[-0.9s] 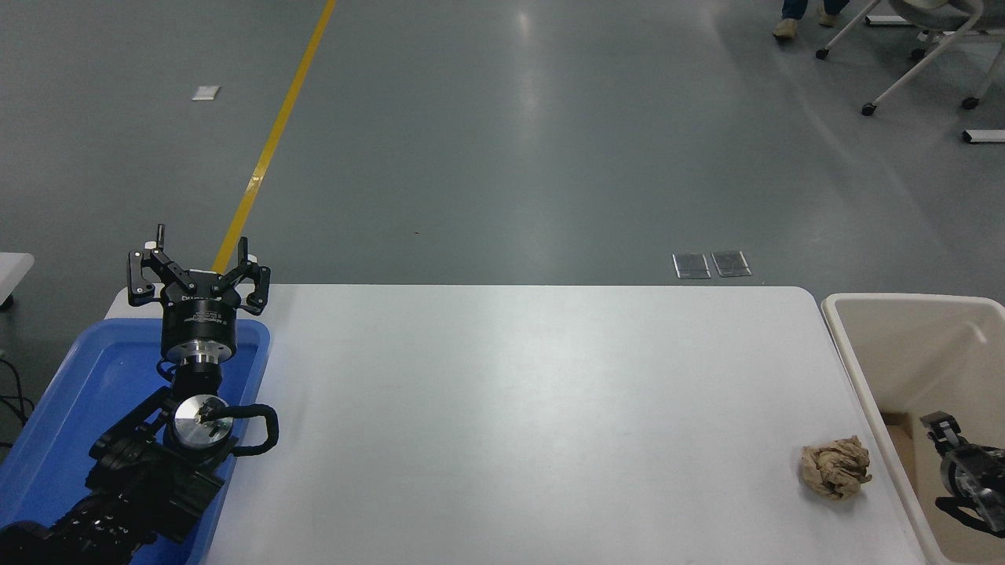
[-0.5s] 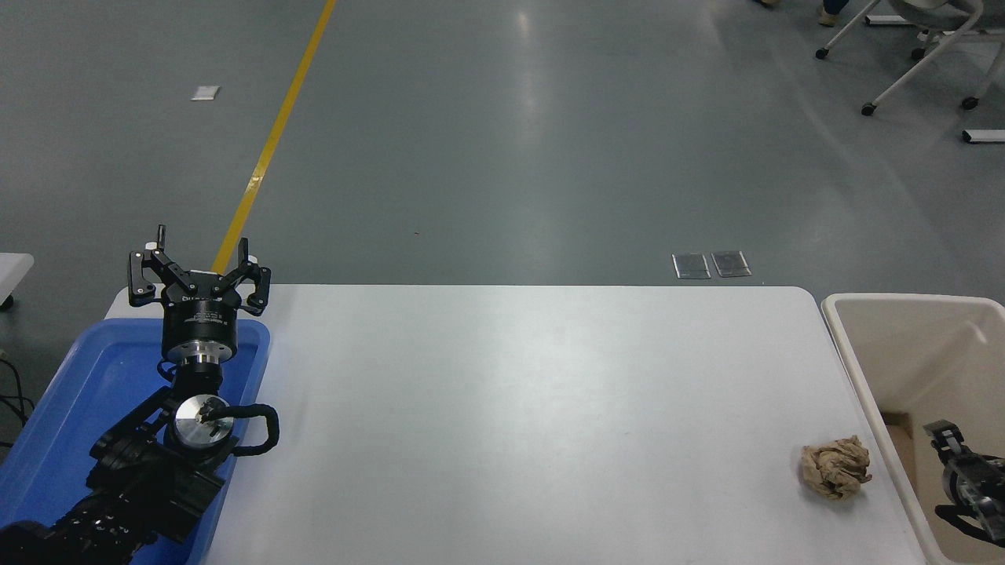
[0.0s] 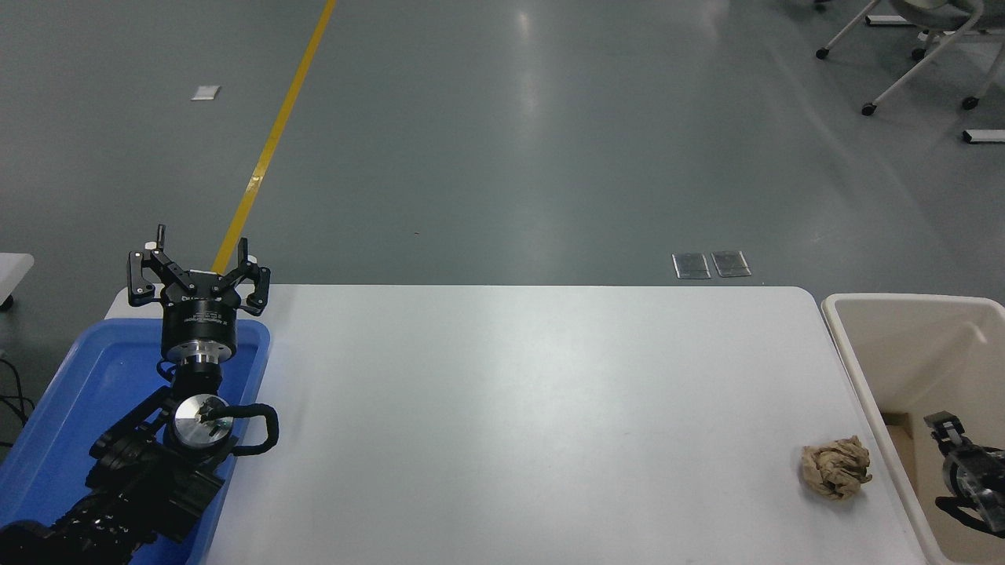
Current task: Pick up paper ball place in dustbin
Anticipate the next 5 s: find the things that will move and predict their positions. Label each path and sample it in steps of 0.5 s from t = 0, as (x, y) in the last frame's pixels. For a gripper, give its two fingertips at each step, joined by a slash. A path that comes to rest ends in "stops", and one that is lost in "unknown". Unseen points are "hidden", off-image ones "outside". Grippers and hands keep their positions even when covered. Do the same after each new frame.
crumpled brown paper ball: (835, 468) (835, 468) (835, 468) (835, 468) (835, 468) (835, 468) (835, 468) (834, 468) (826, 469) (839, 442) (850, 376)
robot's right gripper: (944, 439)/(980, 502) (911, 386)/(951, 443) (835, 305)/(900, 342) (776, 317)/(859, 345) (778, 270)/(872, 291) (802, 333)/(886, 362) (822, 435)/(893, 474) (832, 456)/(894, 504) (827, 475)/(827, 475) (846, 458)/(846, 458) (855, 386)/(855, 386)

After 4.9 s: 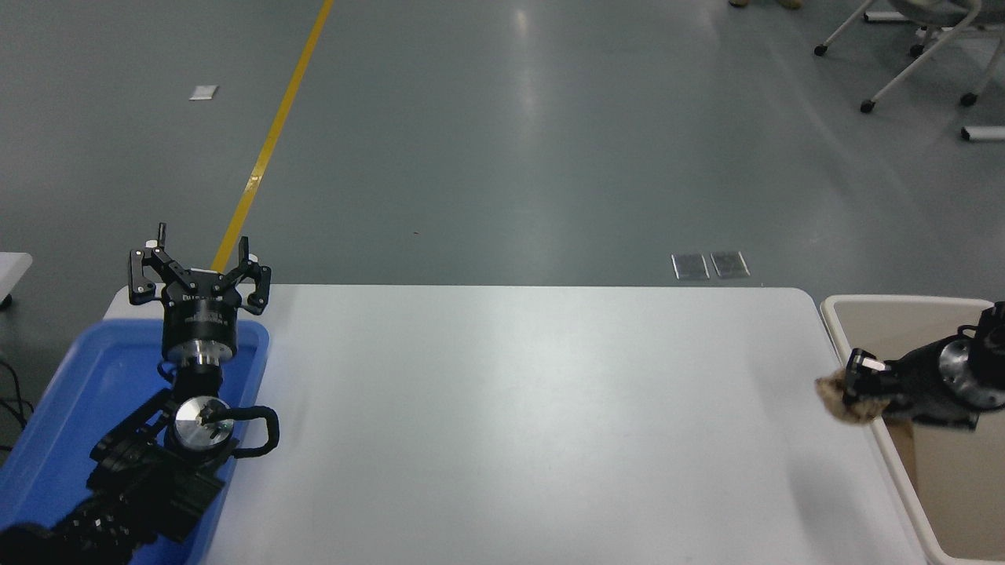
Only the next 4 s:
crumpled brown paper ball: (851, 395) (843, 299) (872, 297) (907, 305) (949, 366) (960, 420) (953, 446) hidden hidden
robot's right gripper: (859, 404)/(859, 404) (852, 325)/(852, 325) (862, 277)/(862, 277) (910, 311)/(910, 311) (961, 376)/(961, 376) (966, 440)/(966, 440) (934, 431)/(989, 484) (929, 395)/(982, 446) (841, 339)/(901, 382)

